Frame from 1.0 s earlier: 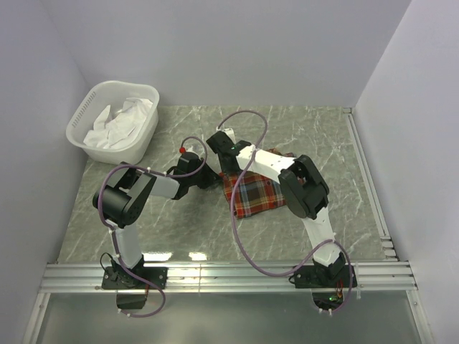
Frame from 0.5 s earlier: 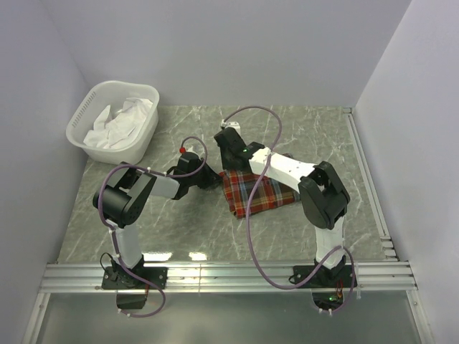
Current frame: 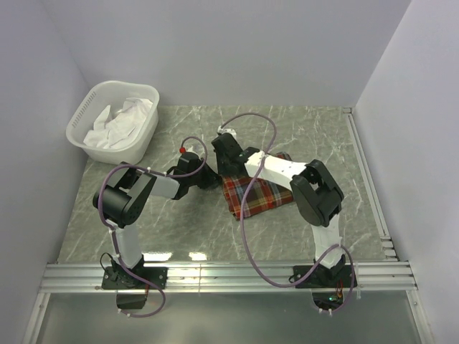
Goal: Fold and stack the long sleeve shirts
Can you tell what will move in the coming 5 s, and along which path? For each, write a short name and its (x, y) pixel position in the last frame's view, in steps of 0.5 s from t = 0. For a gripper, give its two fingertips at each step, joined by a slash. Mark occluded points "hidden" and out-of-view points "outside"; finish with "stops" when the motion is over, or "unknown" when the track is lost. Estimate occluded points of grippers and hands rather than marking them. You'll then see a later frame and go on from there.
red plaid shirt: (261, 184) (261, 184) (261, 184) (260, 185) (243, 179) (242, 179) (242, 179) (242, 179) (242, 179) (242, 179) (245, 167)
robot's left gripper: (222, 179)/(222, 179) (212, 182)/(221, 176) (222, 164)/(235, 155) (233, 182)/(235, 181) (217, 168)/(223, 165) (218, 173)/(231, 167) (211, 193)/(225, 186) (179, 165)/(200, 155) (142, 169)/(165, 158) (136, 171)/(160, 160) (135, 171)/(159, 160)
robot's right gripper: (222, 170)/(222, 170) (218, 161)/(230, 160) (275, 164)/(286, 169) (274, 180)/(279, 186) (267, 186)/(271, 193) (269, 139)/(273, 145) (271, 156)/(275, 163) (273, 165)/(282, 177) (251, 195)/(259, 210) (242, 190)/(247, 204) (247, 187)/(247, 188)

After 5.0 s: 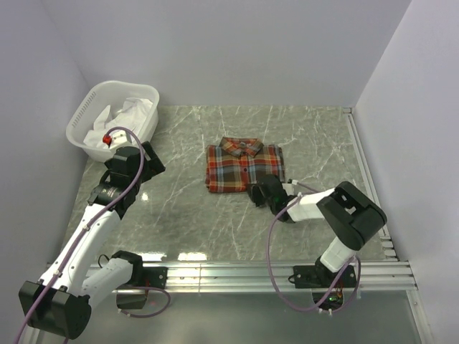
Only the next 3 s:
red plaid shirt: (245, 166) (277, 138) (295, 124) stops
robot's left gripper: (135, 171)/(159, 160) (134, 171)/(158, 160) (134, 172)/(157, 161) (131, 172)/(154, 160) (103, 168)/(129, 153) (73, 187)/(100, 169) (72, 200)/(98, 183)
robot's right gripper: (247, 185)/(247, 187) (281, 152)/(281, 154) (298, 138)/(299, 139) (301, 136)/(306, 151) (344, 130)/(362, 147) (346, 167)/(368, 177) (342, 181)/(364, 188)

